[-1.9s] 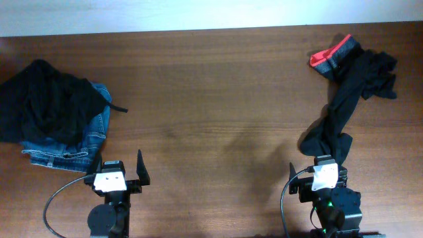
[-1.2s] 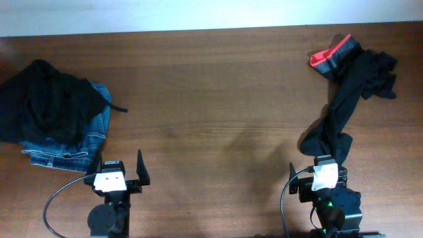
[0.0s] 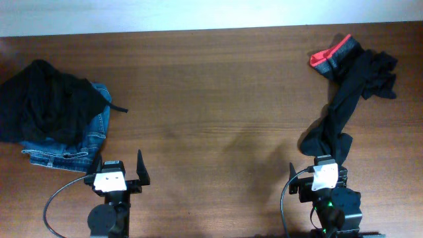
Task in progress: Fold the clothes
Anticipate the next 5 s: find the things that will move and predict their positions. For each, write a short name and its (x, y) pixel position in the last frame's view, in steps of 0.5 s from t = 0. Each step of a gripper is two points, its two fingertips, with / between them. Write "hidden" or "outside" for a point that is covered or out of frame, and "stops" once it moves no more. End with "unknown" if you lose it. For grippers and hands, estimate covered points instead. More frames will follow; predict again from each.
black leggings with red-trimmed waistband: (349, 94) (349, 94) (349, 94) (349, 94) (349, 94) (349, 94) (349, 94) (349, 94) (349, 94) (314, 81) (261, 107)
robot's left gripper: (99, 157)/(137, 152) (98, 157)/(137, 152) (99, 157)/(137, 153) (113, 153)/(150, 155) (101, 145)/(143, 146) (118, 99)/(156, 100) (136, 101)/(168, 101) (136, 102)/(169, 103) (136, 100)/(169, 100) (136, 94)/(169, 95) (135, 92)/(168, 94)
robot's right gripper: (292, 164)/(326, 158) (292, 164)/(326, 158) (292, 164)/(326, 158) (275, 166)/(306, 152) (269, 162)/(296, 145) (272, 128)/(301, 122) (320, 83)/(350, 97) (350, 67)/(375, 83) (358, 83)/(359, 84) (315, 33)/(315, 33) (282, 63)/(284, 63)

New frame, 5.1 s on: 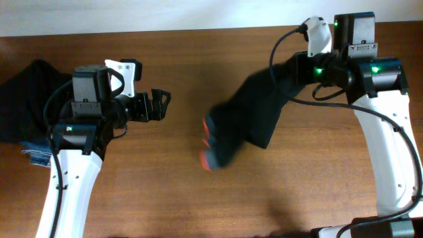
black leggings with red-trimmed waistband: (250, 114) (266, 129) (266, 129) (266, 129) (259, 124) (232, 101) (209, 93) (192, 81) (172, 73) (158, 74) (153, 74)
robot's left gripper: (135, 92)/(169, 94) (163, 112)/(195, 118) (204, 120)/(230, 128) (212, 122)/(235, 130) (228, 129)/(228, 129) (181, 56)/(181, 56) (163, 50)/(163, 50) outside outside outside outside
robot's right gripper: (289, 65)/(293, 64) (291, 66)/(319, 65) (290, 71)/(320, 71) (290, 71)/(320, 71) (290, 71)/(320, 71) (290, 72)/(320, 72) (271, 82)/(295, 83) (237, 98)/(257, 89) (207, 99)/(228, 84) (203, 111)/(221, 94) (184, 107)/(193, 90)

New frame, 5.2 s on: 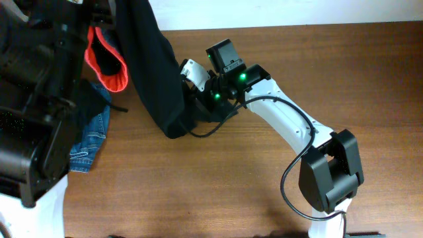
black leggings with red-trimmed waistband: (153, 74) (180, 59) (197, 55) (210, 56) (209, 58) (203, 79) (198, 95) (197, 95) (197, 95) (201, 92) (207, 86)
robot's left gripper: outside outside outside outside outside (149, 34)/(149, 34) (144, 33)/(146, 34) (138, 24)/(140, 24) (138, 23)/(140, 24) (136, 24)/(138, 25) (130, 24)/(131, 25)
robot's right gripper: (186, 99)/(187, 97) (257, 56)/(257, 56) (324, 24)/(324, 24) outside (336, 12)/(336, 12) (302, 38)/(319, 36) (258, 86)/(280, 82) (207, 147)/(223, 132) (190, 170)/(199, 149) (209, 155)/(210, 155) (311, 82)/(311, 82)

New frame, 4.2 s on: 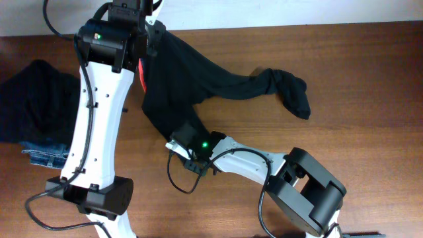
black leggings with red-trimmed waistband: (197, 95) (203, 89) (209, 83) (213, 65) (225, 69) (225, 123) (225, 123) (225, 123) (225, 123) (227, 121) (228, 119)
robot's left gripper: (138, 24)/(140, 24) (131, 25)/(133, 25) (129, 25)/(131, 26) outside (133, 38)/(134, 39) (127, 71)/(146, 81) (140, 61)/(162, 70) (152, 61)/(173, 66) (164, 86)/(181, 90) (167, 108)/(183, 111) (167, 110)/(182, 114)
robot's right gripper: (194, 162)/(199, 151) (231, 129)/(231, 129) (342, 81)/(342, 81) (353, 46)/(353, 46) (341, 71)/(342, 71) (326, 95)/(343, 96) (306, 92)/(328, 94) (296, 79)/(313, 82) (288, 93)/(307, 96) (317, 63)/(318, 63) (333, 49)/(348, 47)

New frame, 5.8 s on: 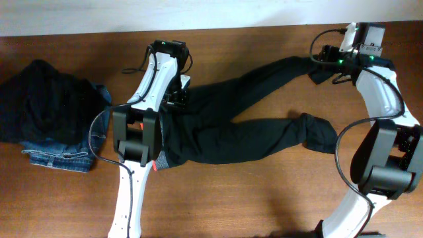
black leggings with red-trimmed waistband: (228, 119) (228, 119) (228, 119) (229, 117) (229, 117) (229, 117) (229, 117) (230, 116) (234, 113) (238, 112) (238, 112)
robot's left gripper: (168, 109)/(182, 112) (168, 109)/(182, 112) (168, 109)/(182, 112) (168, 109)/(182, 112) (168, 110)/(181, 112) (164, 50)/(180, 54) (146, 27)/(171, 32) (146, 27)/(171, 33) (146, 27)/(171, 33) (146, 27)/(172, 33) (129, 24)/(159, 30)
robot's right gripper: (318, 58)/(338, 63) (314, 54)/(321, 68) (309, 55)/(311, 68) (309, 18)/(310, 19) (321, 55)/(325, 63) (321, 81)/(331, 92) (325, 120)/(339, 129) (319, 137)/(322, 138) (343, 93)/(344, 94) (354, 93)/(378, 98) (299, 97)/(317, 101)

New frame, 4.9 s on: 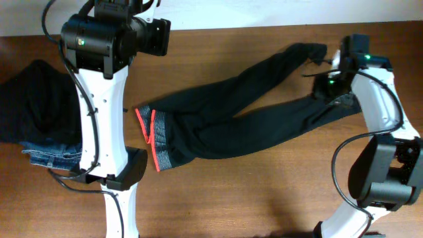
black leggings with red-trimmed waistband: (238, 112) (238, 112) (238, 112) (238, 112) (238, 112) (238, 112) (238, 112) (242, 107) stops
robot's left gripper: (137, 25)/(165, 31) (51, 45)/(96, 46) (100, 101)/(123, 96) (131, 121)/(147, 116) (132, 115)/(144, 110) (139, 109)/(154, 108) (147, 109)/(150, 109) (156, 86)/(158, 86) (144, 61)/(159, 64) (144, 95)/(152, 96) (135, 106)/(148, 107)
robot's right gripper: (310, 96)/(329, 100) (261, 105)/(277, 104) (241, 116)/(257, 113) (221, 129)/(236, 123) (210, 137)/(224, 128) (210, 134)/(224, 126) (216, 129)/(230, 123) (242, 105)/(258, 103) (244, 103)/(267, 100) (274, 108)/(279, 108) (273, 114)/(280, 114)

